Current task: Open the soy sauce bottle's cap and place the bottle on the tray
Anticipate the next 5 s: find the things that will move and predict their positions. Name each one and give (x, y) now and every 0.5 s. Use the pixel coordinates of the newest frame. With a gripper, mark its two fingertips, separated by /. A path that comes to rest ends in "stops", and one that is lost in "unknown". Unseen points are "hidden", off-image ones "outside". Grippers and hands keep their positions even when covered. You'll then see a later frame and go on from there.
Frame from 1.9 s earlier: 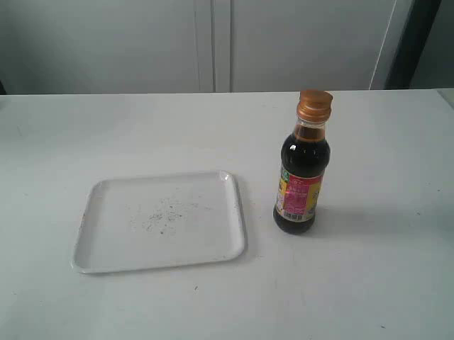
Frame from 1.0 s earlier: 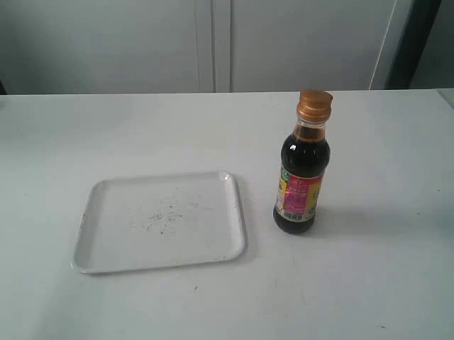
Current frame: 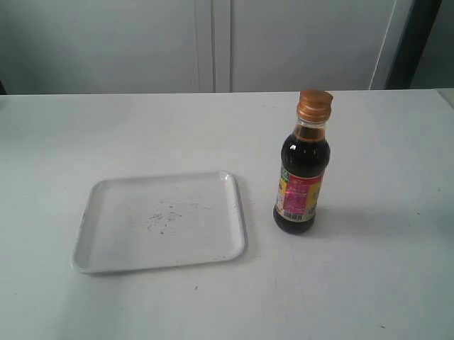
robot's left gripper: outside (55, 104)/(58, 105) (122, 115)/(124, 116) (157, 104)/(190, 135) (222, 113)/(258, 155) (255, 124)/(289, 162) (297, 132)/(333, 168) (299, 139)/(335, 171) (300, 147)/(334, 178) (313, 155)/(336, 179) (313, 156)/(336, 181)

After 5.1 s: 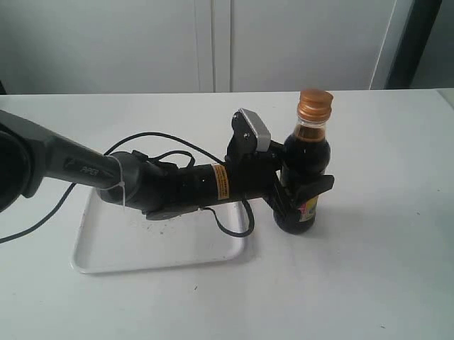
robot's right gripper: outside outside outside outside (423, 106)/(423, 106) (344, 126)/(344, 126) (308, 119)/(308, 119) (310, 105)/(310, 105) (326, 62)/(326, 62) (367, 67)/(367, 67) (430, 51)/(430, 51)

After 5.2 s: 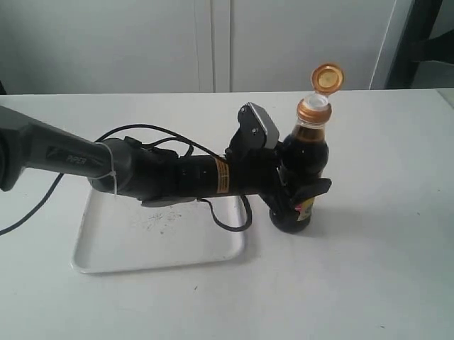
dark soy sauce bottle with gold flip cap: (303, 159) (302, 141) (248, 119) (196, 105) (169, 117) (156, 138) (156, 156) (155, 158) (151, 160) (148, 163) (148, 163)
robot's left gripper: (311, 154)/(334, 181) (310, 136)/(333, 169) (257, 108)/(281, 137) (211, 104)/(235, 128) (172, 126)/(196, 148) (169, 132)/(192, 156) (167, 153)/(191, 172) (165, 156)/(189, 176) (161, 156)/(190, 180) (153, 150)/(190, 178) (145, 111)/(186, 139)
robot's right gripper: (440, 52)/(440, 52) (437, 74)/(438, 74) (392, 82)/(392, 82) (359, 95)/(359, 95) (342, 115)/(342, 115) (342, 114)/(342, 114) stops

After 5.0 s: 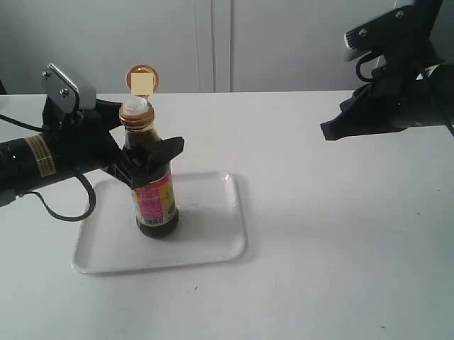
robot's left gripper: (145, 111)/(186, 139) (135, 78)/(180, 101) (113, 47)/(164, 65) (100, 16)/(136, 28) (67, 36)/(70, 37) outside/(2, 105) outside outside outside outside outside
robot's right gripper: (342, 111)/(342, 111) (342, 111)/(342, 111) (342, 111)/(342, 111) (343, 109)/(343, 109) (343, 105)/(343, 105) (359, 125)/(359, 125) (416, 153)/(416, 153) (436, 108)/(436, 108) outside outside outside

